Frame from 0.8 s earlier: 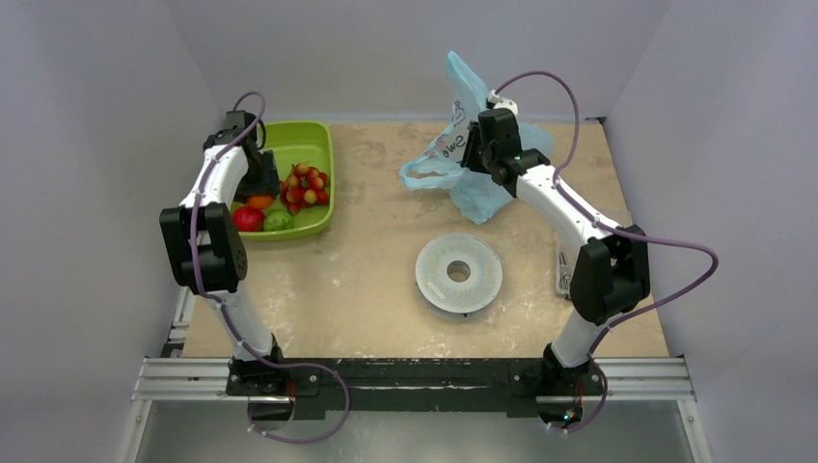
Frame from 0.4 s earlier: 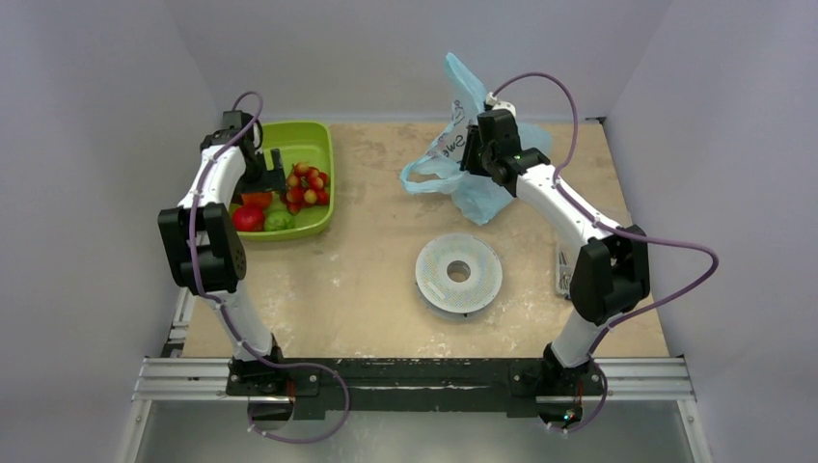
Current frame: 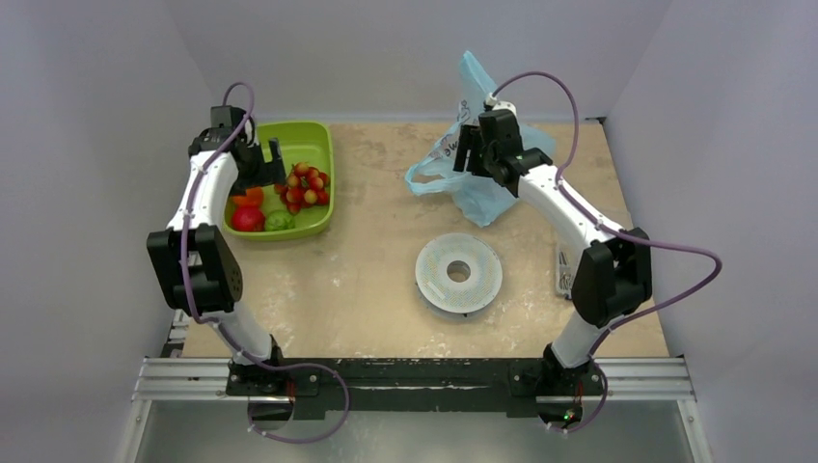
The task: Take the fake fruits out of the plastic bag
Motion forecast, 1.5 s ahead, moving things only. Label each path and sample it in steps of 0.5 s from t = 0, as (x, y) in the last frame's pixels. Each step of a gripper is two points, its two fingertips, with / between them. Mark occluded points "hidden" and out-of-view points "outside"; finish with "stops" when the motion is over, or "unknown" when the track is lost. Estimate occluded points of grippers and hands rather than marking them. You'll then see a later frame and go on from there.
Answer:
orange fake fruit: (251, 196) (262, 197) (268, 199) hidden
light blue plastic bag: (478, 157) (478, 159) (483, 161) (491, 167)
robot's left gripper: (246, 193)/(284, 184) (250, 184)/(288, 174) (271, 177)/(309, 173) (243, 182)/(288, 188)
robot's right gripper: (458, 162)/(485, 165) (464, 153)/(504, 156) (496, 139)/(539, 144) (536, 153)/(578, 164)

